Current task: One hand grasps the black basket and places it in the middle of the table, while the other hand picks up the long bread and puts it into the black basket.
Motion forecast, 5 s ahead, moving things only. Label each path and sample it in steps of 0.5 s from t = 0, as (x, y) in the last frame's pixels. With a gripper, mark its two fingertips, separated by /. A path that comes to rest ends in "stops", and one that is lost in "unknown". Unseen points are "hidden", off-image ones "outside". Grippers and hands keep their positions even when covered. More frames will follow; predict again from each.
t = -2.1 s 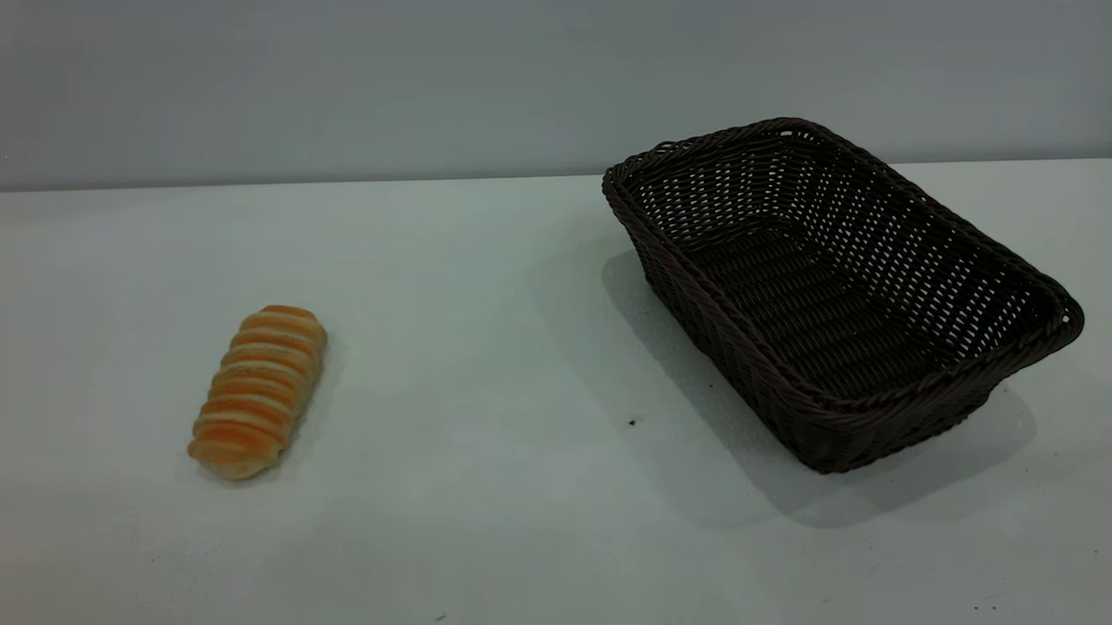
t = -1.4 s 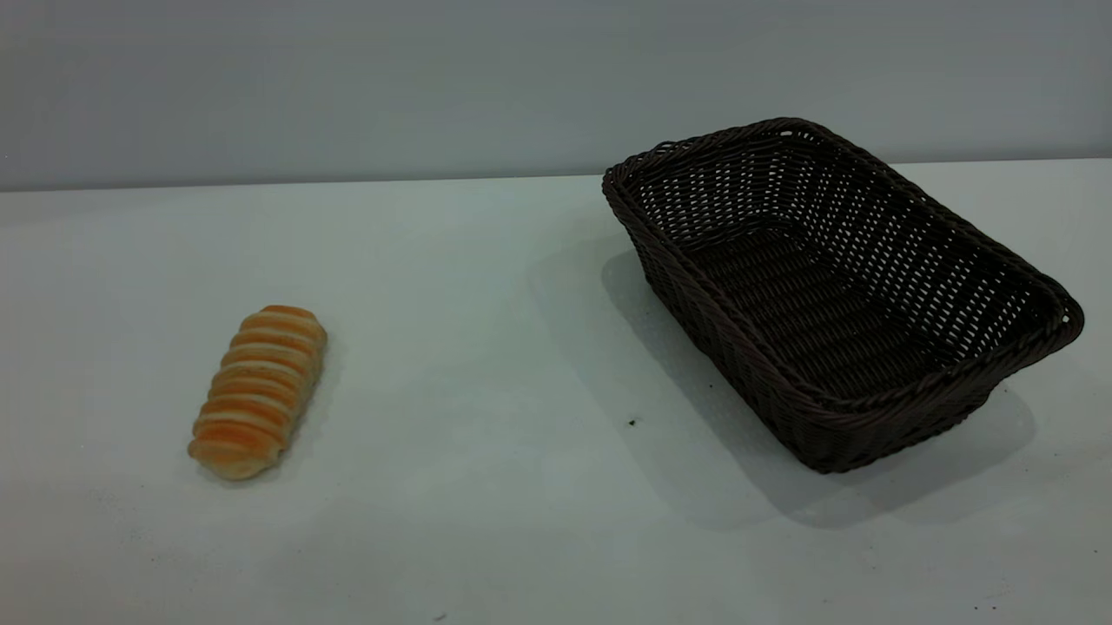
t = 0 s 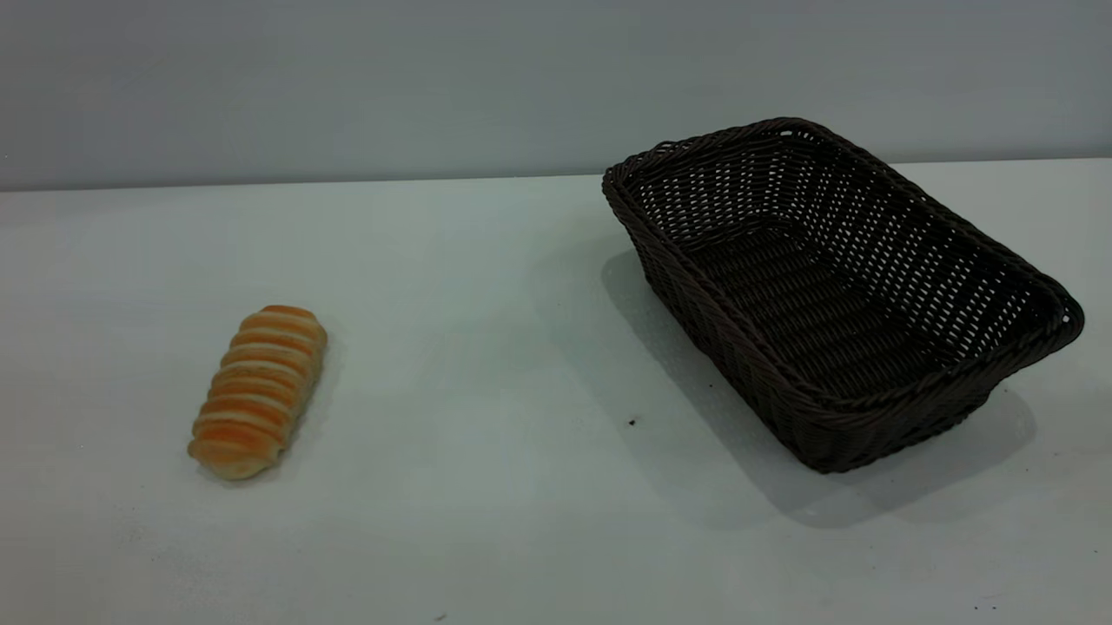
black wicker basket: (837, 295) (837, 295) (837, 295) (836, 296) (812, 296) (676, 291) (599, 317) (597, 333) stops
long striped bread: (259, 392) (259, 392) (259, 392) (259, 392) (259, 392) (259, 392) (259, 392) (259, 392) (259, 392) (259, 392) (308, 375)
robot's left gripper: outside outside outside outside outside outside outside outside (111, 318)/(195, 315) (212, 410)/(283, 412) (203, 389)/(214, 390)
robot's right gripper: outside (1034, 290)/outside (898, 351)/(970, 423) (909, 387)/(960, 456) (925, 408)/(933, 420) (851, 294)/(861, 302) (784, 319)/(794, 322) (770, 305)/(806, 316) outside/(931, 19) outside outside

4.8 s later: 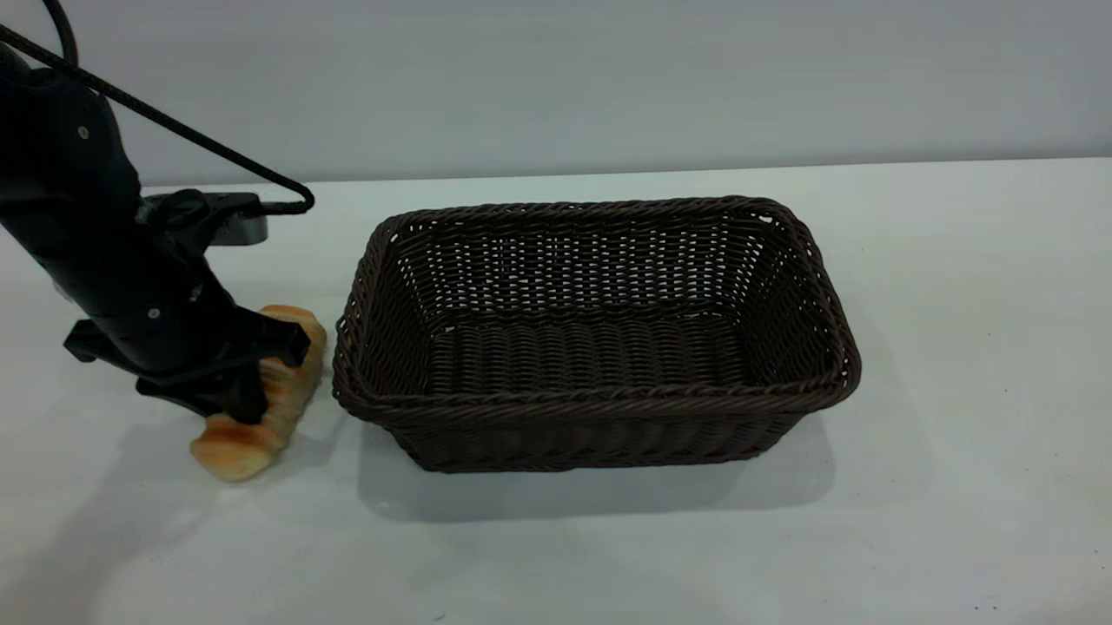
long striped bread: (259, 392) (381, 350) (504, 307) (532, 331) (532, 344) stops
robot's left gripper: (237, 415)/(256, 416) (180, 234)/(192, 235) (492, 258)/(503, 260) (490, 354)/(539, 369) (347, 64)/(425, 89) outside outside outside outside outside outside

